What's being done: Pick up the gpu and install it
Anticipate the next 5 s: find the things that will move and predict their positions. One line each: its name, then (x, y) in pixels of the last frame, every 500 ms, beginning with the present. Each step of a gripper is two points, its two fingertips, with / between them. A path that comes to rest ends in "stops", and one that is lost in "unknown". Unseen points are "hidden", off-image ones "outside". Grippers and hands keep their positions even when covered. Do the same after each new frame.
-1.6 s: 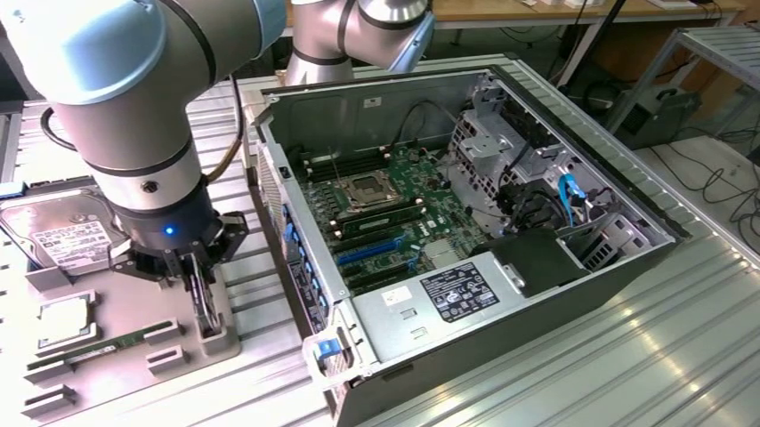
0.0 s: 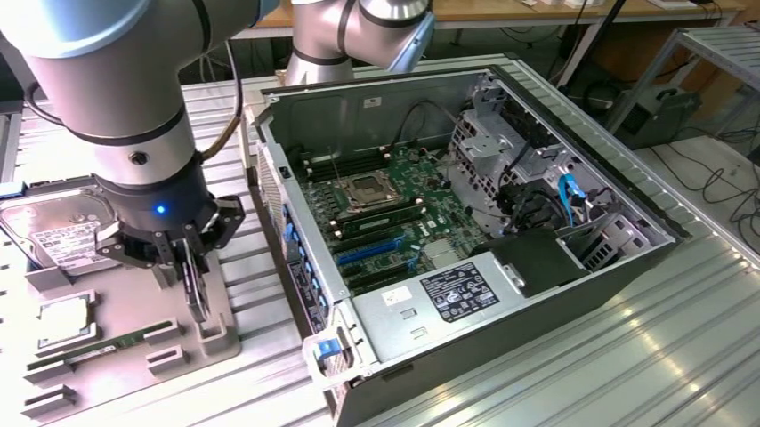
graphics card: (195, 281) (193, 277) (191, 273) (190, 270) (189, 267) (188, 264) (187, 261) (185, 258) (184, 255) stops
gripper: (201, 268)/(184, 273) (200, 264)/(183, 269) (199, 261)/(182, 266) (198, 259)/(181, 264) (197, 256)/(180, 261) (196, 253)/(178, 258) (196, 251)/(177, 256) (195, 249)/(177, 254) (194, 246)/(176, 251) stops

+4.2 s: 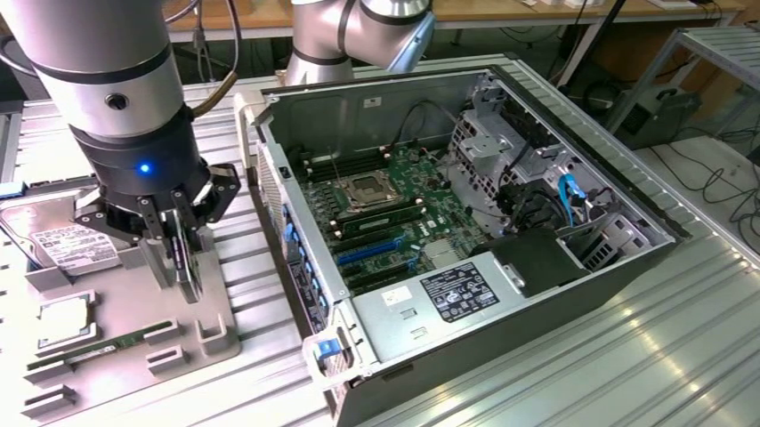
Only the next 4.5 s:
graphics card: (184, 254) (183, 251) (183, 249) (182, 248) (181, 246) (180, 244) (178, 240) (177, 237) (175, 233) (173, 229)
gripper: (194, 245)/(175, 250) (193, 242)/(174, 247) (193, 241)/(174, 246) (193, 241)/(174, 246) (192, 240)/(173, 245) (191, 238)/(172, 243) (190, 235)/(170, 240) (189, 232)/(169, 237) (188, 228)/(167, 233) (186, 224)/(166, 229)

